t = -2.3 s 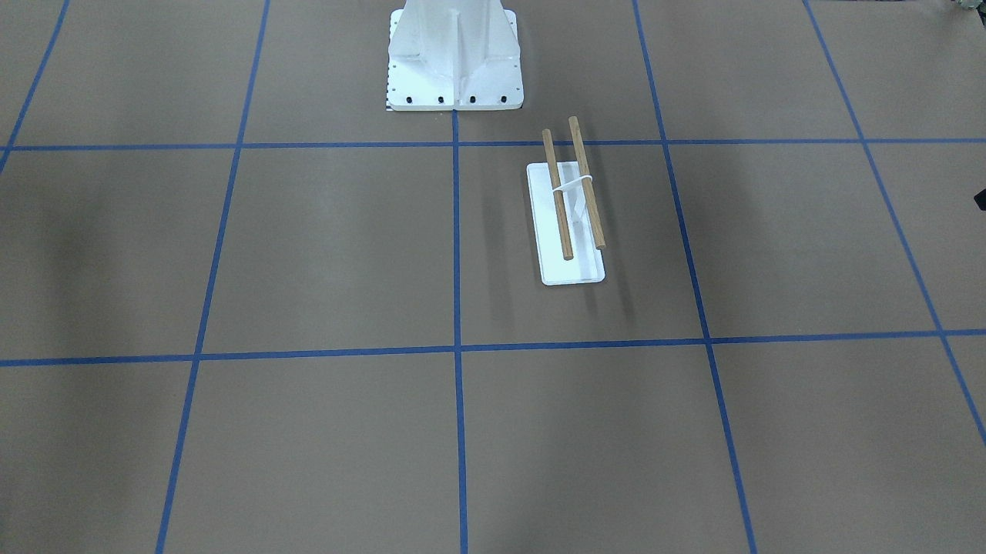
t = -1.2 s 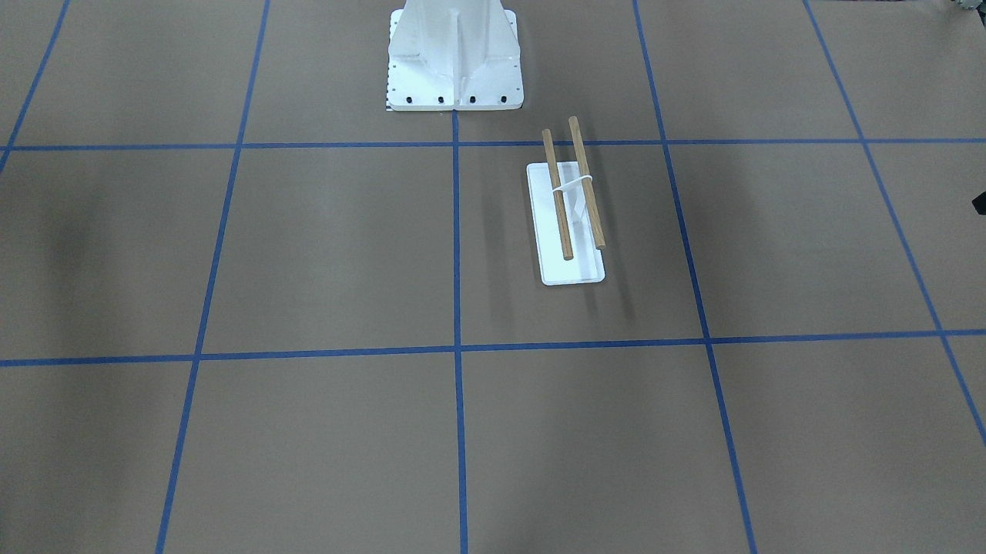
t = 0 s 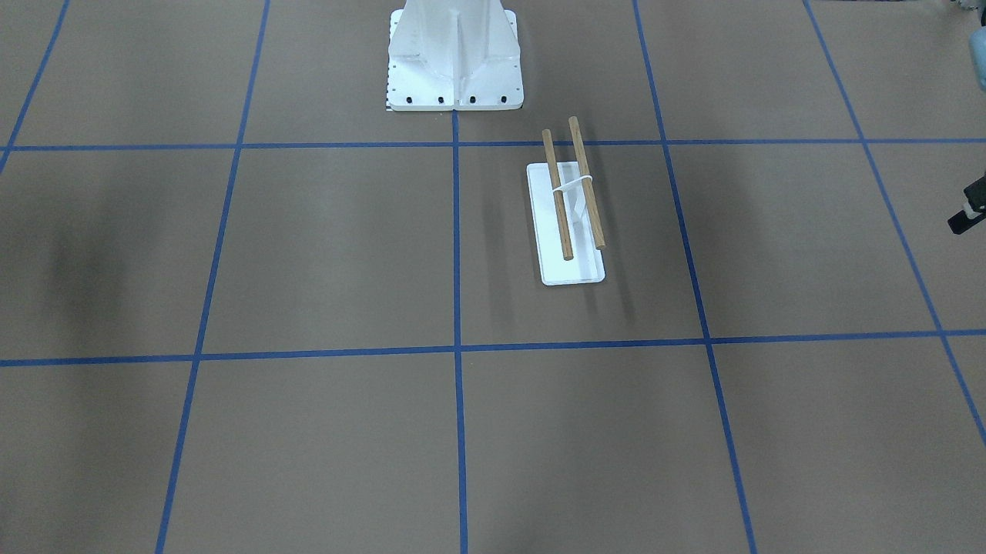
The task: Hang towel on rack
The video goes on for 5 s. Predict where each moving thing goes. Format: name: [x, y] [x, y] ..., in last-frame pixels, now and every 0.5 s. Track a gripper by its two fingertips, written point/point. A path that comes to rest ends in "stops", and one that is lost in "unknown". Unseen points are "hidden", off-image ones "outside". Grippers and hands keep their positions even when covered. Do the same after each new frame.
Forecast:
blue and grey towel: hidden hidden hidden hidden hidden hidden hidden hidden hidden [34, 369] [132, 331]
robot's left gripper: outside/[955, 229] outside/[954, 231] outside/[952, 231] outside/[952, 231] outside/[951, 230] outside/[951, 230] outside/[951, 231] outside/[951, 230] outside/[940, 229] [919, 246]/[874, 240] [783, 240]/[740, 242]
robot's right gripper: outside outside outside outside outside outside outside outside outside outside [150, 280]/[148, 279]

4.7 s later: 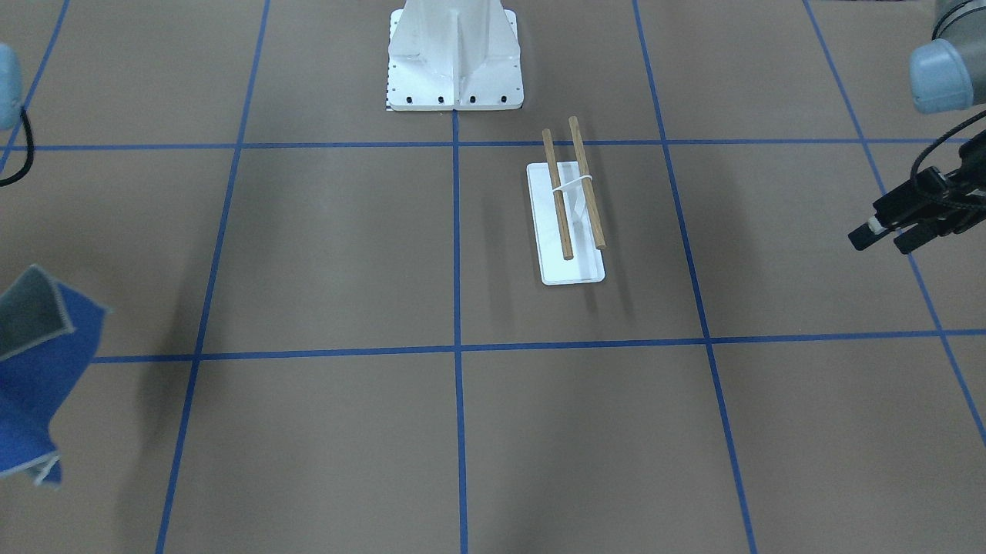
blue and grey towel: [34, 369] [196, 305] [359, 241] [421, 238] [456, 252] [490, 265] [491, 264] [502, 259] [518, 252] [534, 246] [518, 233]
robot's left gripper: [884, 249]/[841, 245] [734, 231]/[691, 234] [636, 230]/[605, 247] [558, 222]/[552, 261] [521, 205]/[523, 249] [522, 208]/[525, 249] [528, 223]/[529, 231] [532, 226]/[532, 226] [535, 230]/[535, 230] [542, 201]/[542, 201] [535, 185]/[534, 184]
robot's right gripper: [29, 335]/[27, 335] [218, 251]/[217, 251] [357, 204]/[356, 204] [441, 196]/[439, 195] [493, 211]/[492, 211] [499, 213]/[497, 212] [500, 212]/[498, 212] [487, 225]/[470, 221] [461, 231]/[405, 219] [453, 233]/[387, 221] [398, 238]/[335, 227]

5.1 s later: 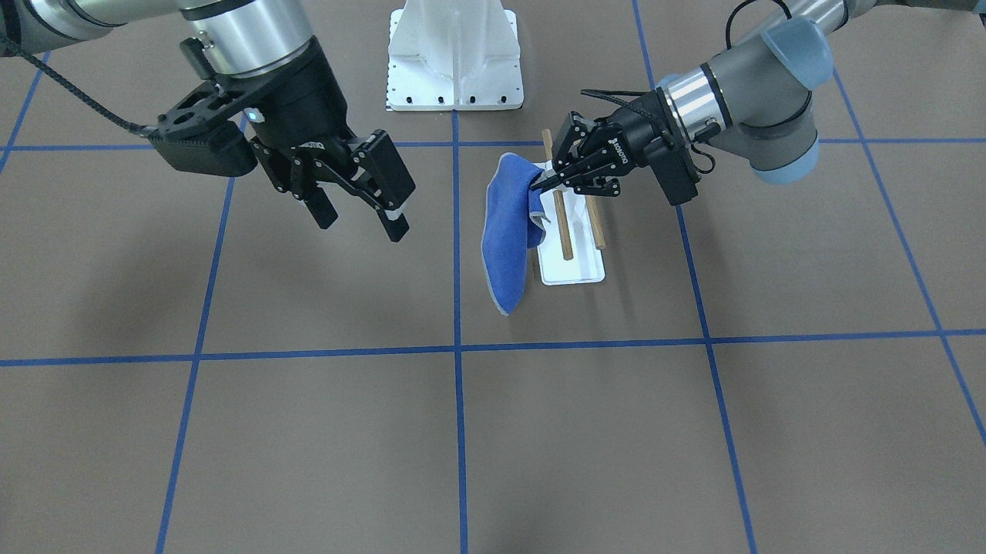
blue and grey towel: [510, 229] [540, 205] [562, 195] [580, 184] [587, 182] [589, 185] [587, 187] [580, 190] [573, 192] stops
robot's left gripper: [529, 179]/[529, 178] [569, 167]/[569, 167] [608, 163]/[607, 162] [642, 169]/[642, 168] [654, 172]/[654, 171] [667, 181]/[664, 177] [690, 196]/[674, 169] [745, 231]/[729, 204] [851, 274]/[832, 256] [982, 310]/[941, 301] outside
robot's right gripper: [379, 239]/[316, 229] [288, 255]/[226, 245] [273, 258]/[211, 248] [267, 260]/[205, 249] [265, 259]/[203, 248] [261, 247]/[199, 239] [251, 247]/[189, 238] [195, 257]/[132, 248] [100, 265]/[33, 257] [13, 258]/outside outside

